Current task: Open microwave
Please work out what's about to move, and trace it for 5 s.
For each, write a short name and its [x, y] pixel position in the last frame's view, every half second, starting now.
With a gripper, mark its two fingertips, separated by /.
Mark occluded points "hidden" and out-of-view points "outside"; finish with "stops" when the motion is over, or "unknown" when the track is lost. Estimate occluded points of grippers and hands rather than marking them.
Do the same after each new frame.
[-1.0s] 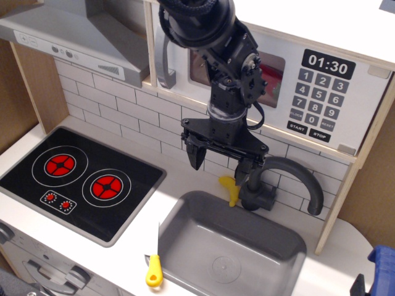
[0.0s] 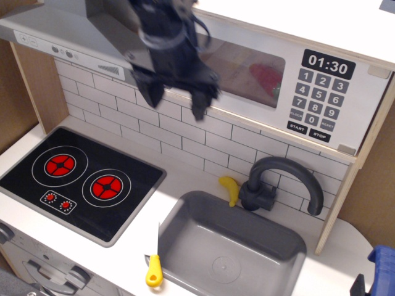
white microwave door: [262, 80] [262, 80] [262, 80] [262, 80] [262, 81] [255, 92] [250, 101] [250, 101] [250, 101] [250, 124] [260, 161]
black robot gripper: [154, 107]/[199, 120] [124, 75]/[166, 86] [125, 69]/[166, 80] [144, 65]/[168, 72] [149, 68]/[163, 73] [109, 90]/[131, 98] [57, 105]/[93, 115] [41, 87]/[80, 93] [91, 75]/[135, 78] [126, 115]/[174, 125] [170, 154]/[221, 175]

